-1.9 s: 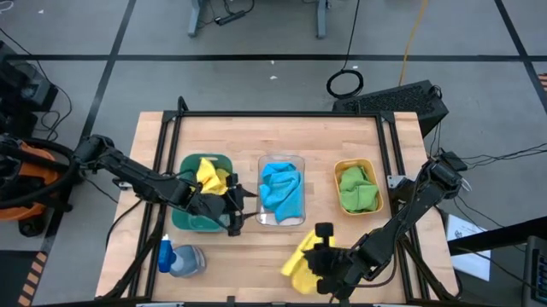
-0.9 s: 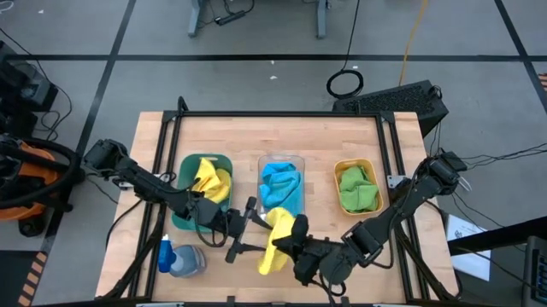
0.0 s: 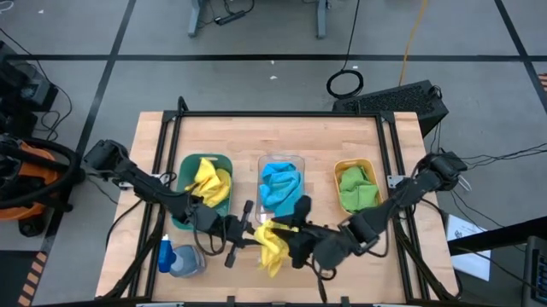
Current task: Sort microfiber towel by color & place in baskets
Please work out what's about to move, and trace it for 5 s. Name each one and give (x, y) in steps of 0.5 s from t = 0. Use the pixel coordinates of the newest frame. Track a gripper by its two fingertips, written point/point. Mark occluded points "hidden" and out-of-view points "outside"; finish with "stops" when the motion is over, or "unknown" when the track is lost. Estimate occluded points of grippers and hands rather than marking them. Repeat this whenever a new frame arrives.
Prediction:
yellow microfiber towel: (273, 245) (264, 238) (259, 242) (256, 244) (256, 244) (256, 242) (256, 237) (257, 238) (242, 223) (215, 201) (205, 204)
robot's left gripper: (270, 243)/(270, 244) (255, 243)/(254, 245) (254, 245)/(253, 246) (251, 249)/(250, 251) (251, 249)/(250, 251) (253, 243)/(252, 245) (256, 224)/(254, 238) (264, 232)/(262, 244) (252, 225)/(251, 228) (207, 191)/(207, 193) (200, 203)/(202, 212)
robot's right gripper: (271, 229)/(271, 221) (291, 230)/(293, 216) (273, 234)/(273, 230) (278, 233)/(279, 228) (273, 237)/(274, 219) (264, 229)/(264, 229) (257, 232)/(257, 230) (253, 237)/(253, 235) (258, 234)/(258, 224) (267, 229)/(267, 218) (267, 229)/(267, 218)

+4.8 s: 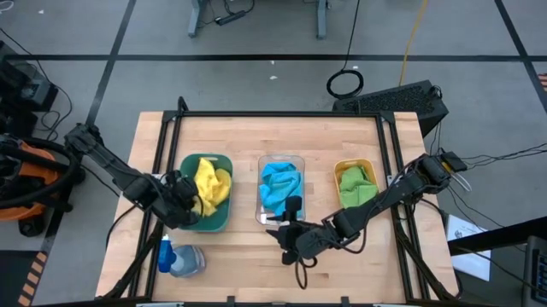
yellow microfiber towel: (204, 200) (206, 210) stops
robot's left gripper: (200, 196)/(201, 200) (198, 212)/(200, 225) (210, 218)/(207, 232) (208, 203)/(208, 204) (212, 200)/(211, 212) (212, 182)/(212, 194) (214, 190)/(214, 191) (210, 195)/(210, 195) (209, 197)/(209, 198) (211, 192)/(211, 192) (211, 192)/(211, 193)
robot's right gripper: (267, 229)/(267, 218) (269, 229)/(269, 218) (270, 229)/(270, 218) (271, 229)/(271, 219) (274, 232)/(274, 221) (298, 225)/(298, 222) (313, 205)/(313, 205) (324, 202)/(324, 202) (331, 202)/(331, 202) (332, 197)/(332, 197) (338, 196)/(338, 196)

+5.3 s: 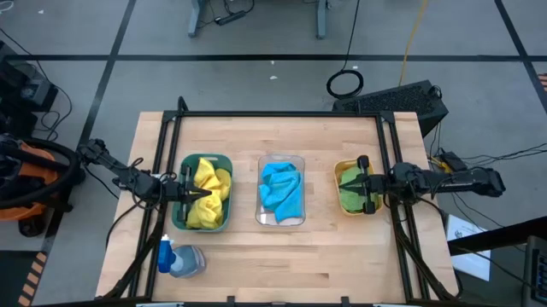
robot's left gripper: (211, 194)/(211, 194) (210, 193)/(210, 194) (206, 189)/(206, 190) (209, 192)/(209, 193) (212, 185)/(212, 185) stops

